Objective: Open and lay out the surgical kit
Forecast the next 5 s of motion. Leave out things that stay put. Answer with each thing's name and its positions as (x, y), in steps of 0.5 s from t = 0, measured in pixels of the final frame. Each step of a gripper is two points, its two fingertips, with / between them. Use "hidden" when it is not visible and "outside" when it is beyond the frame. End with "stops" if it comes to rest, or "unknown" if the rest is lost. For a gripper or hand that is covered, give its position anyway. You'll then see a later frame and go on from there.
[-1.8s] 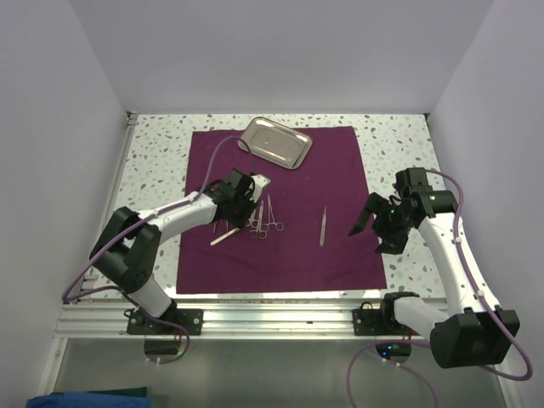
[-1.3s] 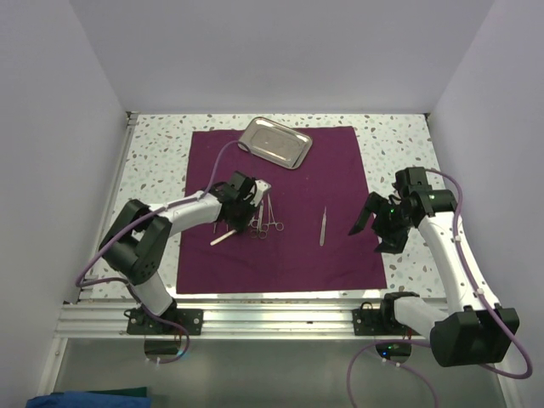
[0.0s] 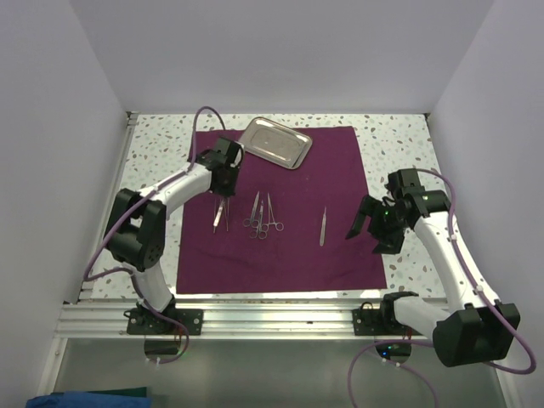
steel tray: (275, 143) (275, 143) (275, 143) (275, 143) (275, 143) (282, 142) (275, 154) (275, 160) stops
steel scalpel handle: (282, 129) (282, 129) (282, 129) (282, 129) (282, 129) (287, 128) (278, 140) (276, 146) stops
robot's left gripper: (227, 194)/(227, 194) (218, 193)/(229, 194) (217, 164)/(237, 165) (222, 144)/(237, 142) (235, 140)/(246, 138) (246, 142)/(246, 142) (239, 162)/(239, 162) (231, 171)/(247, 171) (226, 173)/(245, 173) (225, 182)/(244, 183) (220, 186)/(238, 185)
robot's right gripper: (347, 238)/(372, 251) (345, 234)/(370, 246) (330, 171)/(352, 185) (307, 168)/(321, 174) (319, 190)/(333, 196) (324, 195)/(338, 201) (327, 191)/(341, 197) (302, 154)/(314, 159) (296, 169)/(307, 173) (294, 171)/(305, 173) (299, 175)/(307, 175)

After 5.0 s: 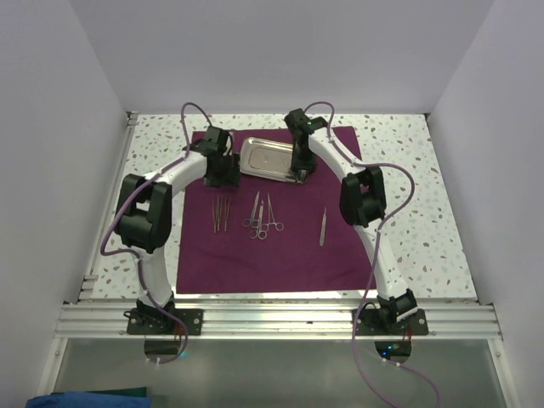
robot's right gripper: (299, 175)/(307, 176) (302, 177)/(303, 177) (303, 176)/(303, 176) (300, 162)/(300, 162) (291, 168)/(291, 168) (281, 174)/(293, 175) (287, 175)/(289, 176) (285, 176)/(291, 176) (282, 176)/(292, 177) (281, 176)/(286, 176) (283, 176)/(285, 176)

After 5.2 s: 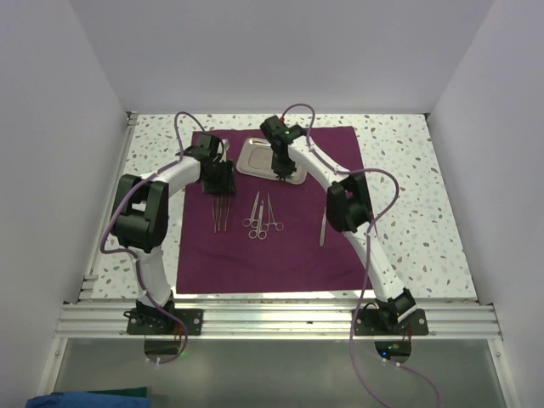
robot's left gripper: (220, 193)/(235, 192) (220, 187)/(235, 186) (221, 177)/(236, 176) (221, 178)/(236, 177) (214, 192)/(228, 191) (211, 194)/(226, 193) (206, 194)/(221, 193) (201, 193)/(216, 191) (202, 192)/(216, 191) (203, 192)/(217, 191) (199, 197)/(214, 195)
robot's right gripper: (284, 175)/(286, 175) (300, 170)/(302, 171) (313, 164)/(313, 164) (292, 159)/(305, 163) (292, 156)/(304, 160) (296, 159)/(308, 162) (301, 158)/(303, 158) (300, 156)/(300, 156) (295, 130)/(295, 130) (279, 145)/(296, 149) (280, 165)/(298, 165)

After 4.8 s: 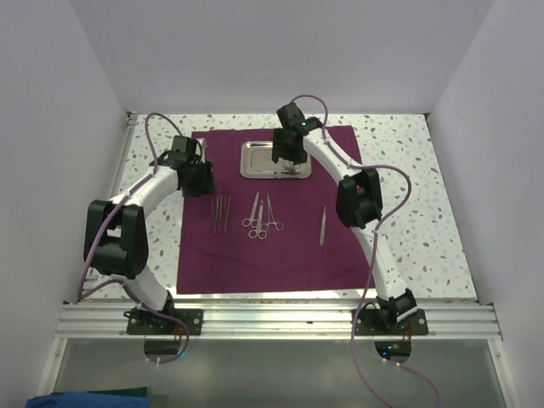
steel scalpel handle: (275, 145) (275, 145) (275, 145) (275, 145) (275, 145) (275, 145) hidden hidden hidden hidden (326, 224)
robot's left gripper: (200, 195)/(215, 193) (196, 201)/(210, 200) (195, 206)/(209, 205) (196, 206)/(210, 204) (196, 206)/(210, 204) (197, 206)/(211, 204) (198, 204)/(212, 203) (204, 200)/(217, 199) (208, 189)/(220, 187) (208, 191)/(220, 189) (202, 198)/(215, 195)
robot's right gripper: (277, 161)/(294, 163) (282, 166)/(297, 166) (276, 173)/(279, 172) (283, 168)/(283, 168) (284, 168)/(284, 168) (288, 166)/(288, 166) (302, 155)/(302, 155) (331, 193)/(331, 193) (332, 232)/(332, 232) (302, 182)/(329, 183) (285, 164)/(308, 167)

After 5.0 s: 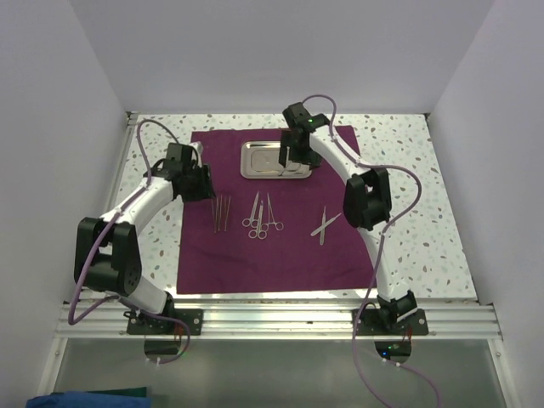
robot's left gripper: (201, 199)/(214, 196) (199, 203)/(212, 201) (193, 212)/(205, 210) stops
robot's right gripper: (286, 165)/(309, 168) (276, 160)/(298, 165) (274, 169)/(293, 172) (287, 174)/(298, 175) (293, 174)/(293, 174) (298, 171)/(298, 171) (308, 158)/(308, 158) (300, 158)/(312, 159) (299, 161)/(310, 162) (292, 159)/(301, 160) (291, 162)/(291, 162)

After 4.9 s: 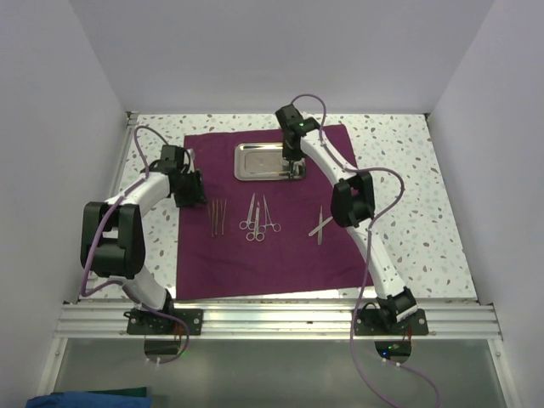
robot's left gripper: (195, 206)/(206, 203) (194, 209)/(205, 207) (199, 199)/(210, 196) (197, 204)/(209, 201) (193, 218)/(205, 215) (192, 223)/(204, 220) (192, 224)/(204, 221) (193, 226)/(205, 224) (191, 227)/(203, 224) (194, 225)/(206, 223) (195, 224)/(208, 223)
robot's right gripper: (291, 162)/(291, 162) (290, 167)/(290, 167) (280, 159)/(290, 160) (274, 175)/(290, 176) (272, 173)/(285, 173) (269, 174)/(272, 174) (270, 173)/(272, 173) (286, 172)/(288, 172) (294, 169)/(299, 169) (282, 172)/(293, 172) (282, 172)/(285, 172)

